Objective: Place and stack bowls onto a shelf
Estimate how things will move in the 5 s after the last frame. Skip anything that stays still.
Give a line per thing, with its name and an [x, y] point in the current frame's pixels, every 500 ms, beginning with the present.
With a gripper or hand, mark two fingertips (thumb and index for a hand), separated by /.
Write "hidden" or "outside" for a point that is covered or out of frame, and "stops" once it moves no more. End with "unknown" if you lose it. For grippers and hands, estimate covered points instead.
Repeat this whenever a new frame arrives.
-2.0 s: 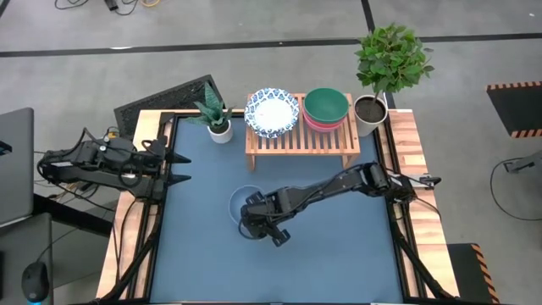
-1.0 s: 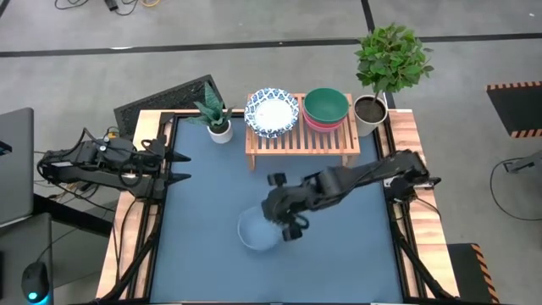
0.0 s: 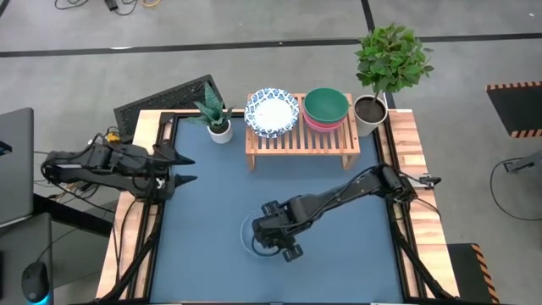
blue bowl: [261, 233] [260, 231] [260, 231] [260, 231] [260, 231] [260, 231] [264, 220] [285, 161] [305, 103] [322, 86] [327, 90]
robot's left gripper: [195, 163]/[197, 177] [210, 170]/[211, 182] [216, 177]/[217, 189] [217, 175]/[218, 187] [217, 175]/[218, 187] [217, 176]/[218, 187] [217, 176]/[218, 187] [216, 174]/[218, 186] stops
robot's right gripper: [277, 242]/[273, 234] [278, 243]/[274, 233] [274, 255]/[271, 245] [273, 256]/[270, 246] [278, 258]/[274, 248] [279, 249]/[275, 240] [278, 243]/[276, 239] [269, 234]/[269, 234] [305, 136]/[305, 135] [321, 104]/[321, 103] [328, 114]/[328, 113]

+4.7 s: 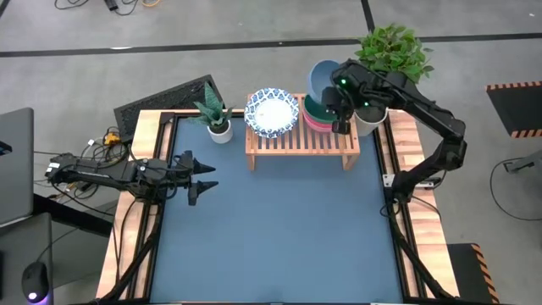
blue bowl: [329, 83] [326, 95] [325, 101] stops
robot's left gripper: [216, 170]/[218, 182] [215, 171]/[218, 183] [215, 171]/[218, 183] [215, 171]/[218, 183] [214, 172]/[216, 184] [189, 151]/[191, 165] [210, 171]/[210, 184] [213, 175]/[212, 187] stops
robot's right gripper: [325, 107]/[325, 106] [327, 114]/[327, 113] [324, 114]/[326, 108] [314, 116]/[316, 108] [335, 147]/[335, 137] [349, 170]/[348, 160] [342, 186]/[341, 178] [337, 189]/[337, 182] [334, 184]/[335, 177] [333, 187]/[333, 179] [332, 190]/[333, 182]

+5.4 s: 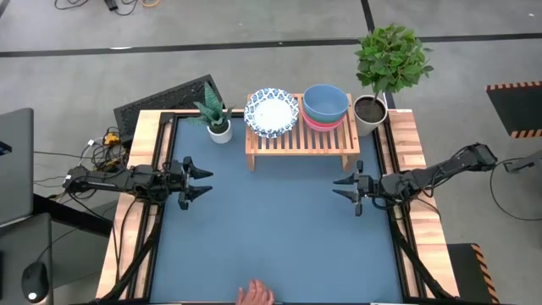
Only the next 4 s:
human hand: [240, 289]/[252, 281] [249, 303]/[256, 296] outside outside [16, 277]/[40, 268] [21, 277]/[44, 269] stops

